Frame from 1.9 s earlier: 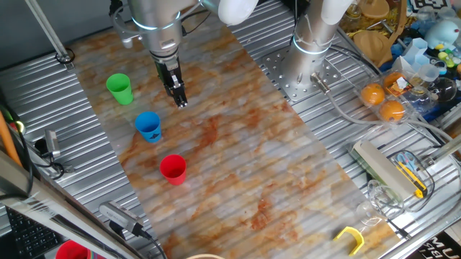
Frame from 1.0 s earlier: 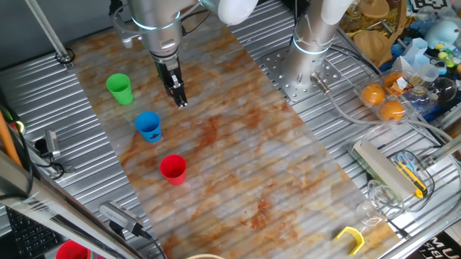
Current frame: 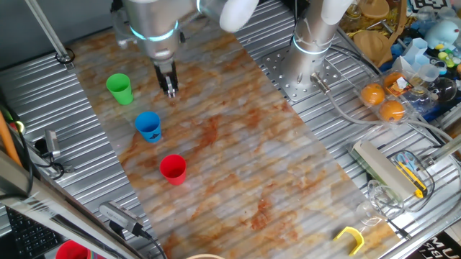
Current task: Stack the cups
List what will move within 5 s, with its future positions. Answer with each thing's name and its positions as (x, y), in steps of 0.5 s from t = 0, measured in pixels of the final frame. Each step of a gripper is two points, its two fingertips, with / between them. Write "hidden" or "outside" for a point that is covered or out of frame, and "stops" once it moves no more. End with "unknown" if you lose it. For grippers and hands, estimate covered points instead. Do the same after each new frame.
gripper: (171, 95)/(169, 85) (161, 82)/(161, 82) (156, 84)/(156, 84) (148, 88)/(148, 88) (146, 88)/(146, 88) (146, 88)/(146, 88) (146, 88)/(146, 88) (146, 88)/(146, 88) (145, 89)/(145, 89) (146, 88)/(146, 88) (139, 76)/(139, 76)

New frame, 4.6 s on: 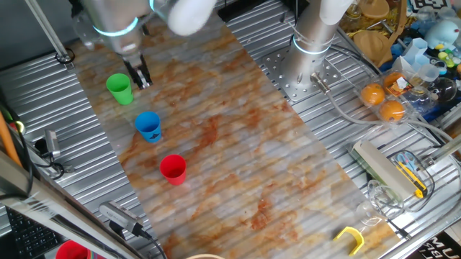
gripper: (145, 86)/(145, 86) (138, 77)/(138, 77) (139, 78)/(136, 75) stops

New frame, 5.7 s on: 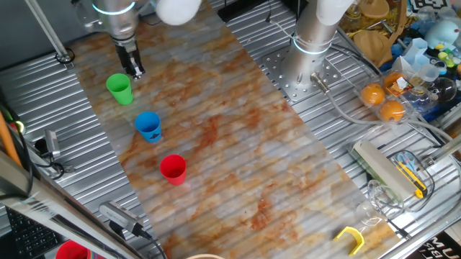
gripper: (134, 79)/(134, 79) (116, 85)/(114, 81) (121, 88)/(118, 83) (120, 91)/(118, 87) (122, 92)/(119, 87) (123, 94)/(121, 90) (124, 95)/(122, 91) (123, 92)/(123, 92) (124, 88)/(124, 88) (130, 84)/(130, 84) (129, 84)/(129, 84)

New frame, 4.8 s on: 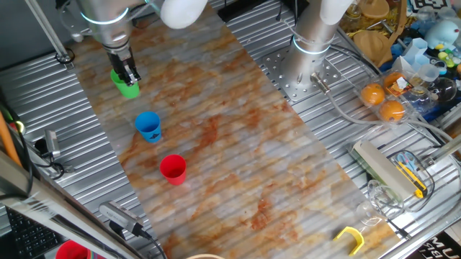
green plastic cup: (125, 82) (125, 83) (124, 81) (130, 86) (133, 99) (135, 106) (137, 109) (138, 112) (143, 120) (146, 127) (146, 127)
gripper: (129, 84)/(129, 84) (129, 85)/(128, 84) (129, 82)/(129, 82) (134, 88)/(134, 88) (136, 103)/(136, 103) (139, 110)/(139, 109) (140, 113)/(140, 112) (142, 114)/(141, 114) (143, 115)/(141, 113) (145, 118)/(139, 107) (153, 123)/(147, 111)

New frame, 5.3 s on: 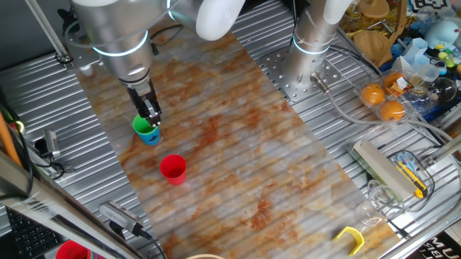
gripper: (154, 123)/(147, 112) (157, 128)/(151, 117) (158, 134)/(152, 123) (157, 131)/(154, 126) (159, 130)/(155, 125) (158, 154)/(151, 143) (163, 156)/(157, 146) (168, 162)/(162, 152) (169, 162)/(163, 152) (166, 165)/(163, 159) (166, 164)/(163, 159)

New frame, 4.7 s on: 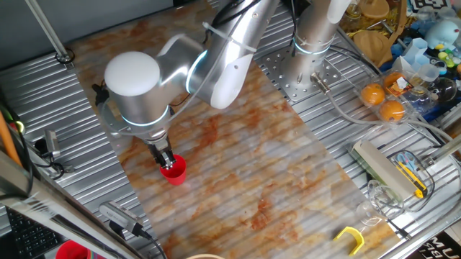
red plastic cup: (174, 169) (170, 162) (167, 155) (164, 147) (158, 141) (152, 134) (150, 132) (149, 129) (148, 117) (145, 115) (143, 112)
gripper: (166, 164)/(163, 159) (166, 164)/(163, 159) (165, 161)/(165, 161) (160, 144)/(160, 143) (149, 123)/(149, 123) (143, 120)/(143, 120) (143, 121)/(142, 121) (143, 121)/(143, 120) (141, 108)/(141, 108) (133, 100)/(133, 99) (133, 99)/(133, 99)

